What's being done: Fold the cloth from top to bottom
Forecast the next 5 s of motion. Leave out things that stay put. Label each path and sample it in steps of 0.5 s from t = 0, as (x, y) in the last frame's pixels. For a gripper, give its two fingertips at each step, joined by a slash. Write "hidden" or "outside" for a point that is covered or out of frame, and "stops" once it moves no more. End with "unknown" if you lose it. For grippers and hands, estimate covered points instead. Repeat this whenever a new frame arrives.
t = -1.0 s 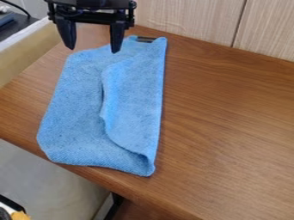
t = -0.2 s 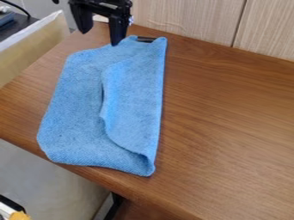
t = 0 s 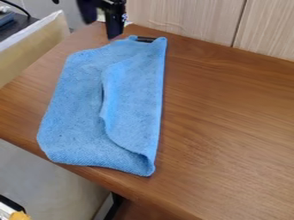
blue cloth: (107, 108) (107, 108) (107, 108) (107, 108) (107, 108) (107, 108) (108, 104) (109, 101) (107, 108) (105, 116) (104, 119)
black robot gripper: (90, 23)/(113, 39) (112, 15)/(123, 32) (131, 17)/(134, 35) (143, 26)/(143, 43) (146, 36)/(144, 45) (146, 39)/(145, 42) (148, 29)/(146, 31) (147, 24)/(145, 27) (141, 46)/(138, 48) (134, 85)/(131, 88) (136, 100)/(133, 104)

